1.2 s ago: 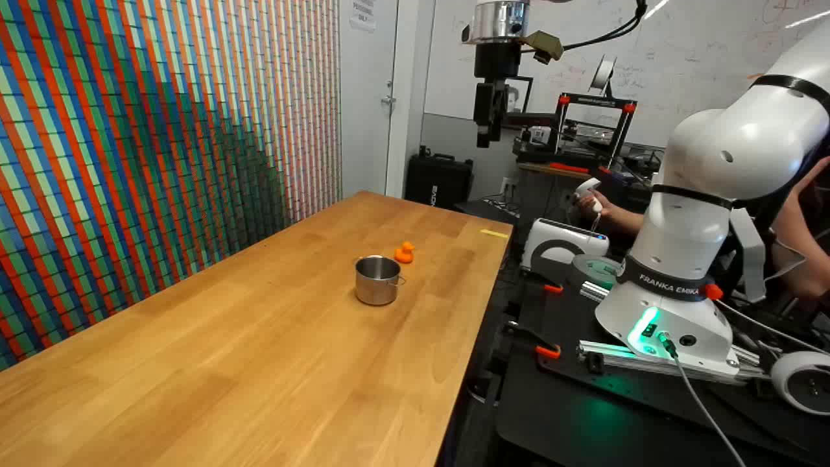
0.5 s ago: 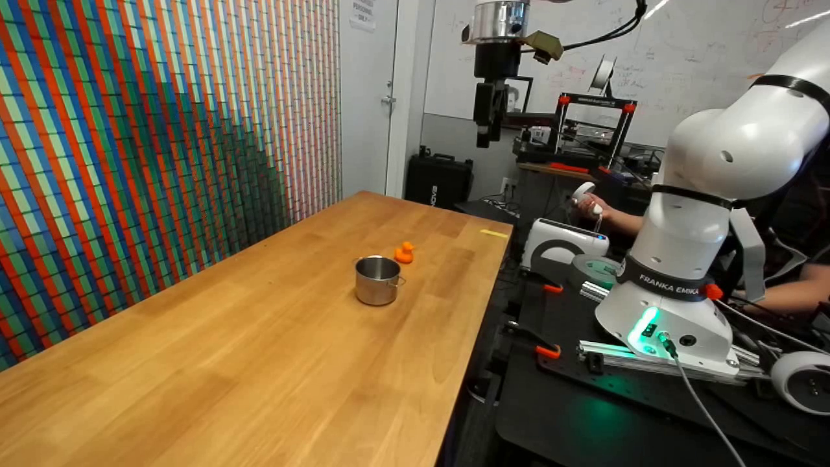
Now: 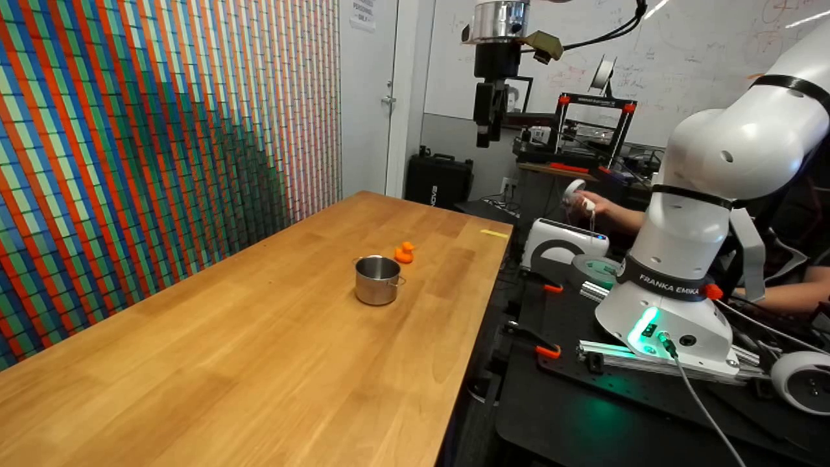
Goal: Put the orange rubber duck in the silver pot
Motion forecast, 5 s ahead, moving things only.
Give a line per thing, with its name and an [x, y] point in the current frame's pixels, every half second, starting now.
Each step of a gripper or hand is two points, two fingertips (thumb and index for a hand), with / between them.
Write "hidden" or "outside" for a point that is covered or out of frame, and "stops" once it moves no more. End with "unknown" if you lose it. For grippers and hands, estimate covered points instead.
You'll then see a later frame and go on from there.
orange rubber duck: [405, 253] [405, 253] [405, 253] [405, 253] [405, 253] [405, 253] [405, 253] [405, 253] [405, 250] [399, 241] [383, 248]
human hand: [578, 195]/[569, 202] [575, 146]/[565, 153] [548, 153]/[538, 158] [526, 178]/[516, 185] [517, 199]/[507, 204] [510, 192]/[499, 197] [509, 188]/[499, 193] [512, 188]/[501, 193] [521, 179]/[509, 185] [530, 160]/[518, 166] [530, 153]/[518, 156]
gripper: [494, 140]/[483, 147] [490, 141]/[480, 148] [451, 147]/[441, 159] [433, 164]/[419, 174] [435, 200]/[422, 211] [435, 236]/[425, 249] [420, 253]/[411, 267] [404, 250]/[398, 262] [404, 252]/[400, 258] [396, 238]/[390, 243] [379, 244]/[371, 248]

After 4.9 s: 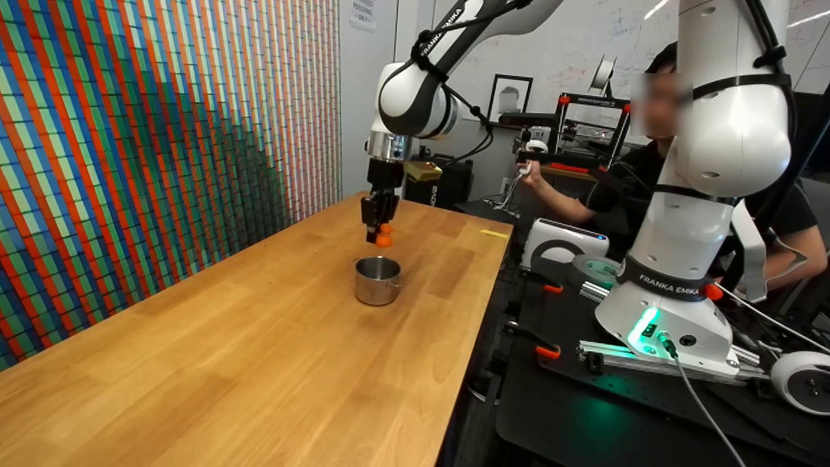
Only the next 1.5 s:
orange rubber duck: [383, 236] [383, 278] hidden hidden
human hand: [530, 160]/[519, 165] [529, 135]/[517, 134] [542, 132]/[531, 137] [559, 137]/[547, 144]
gripper: [380, 239]/[372, 242] [385, 256]/[375, 262] [370, 228]/[356, 241] [407, 197]/[392, 213]

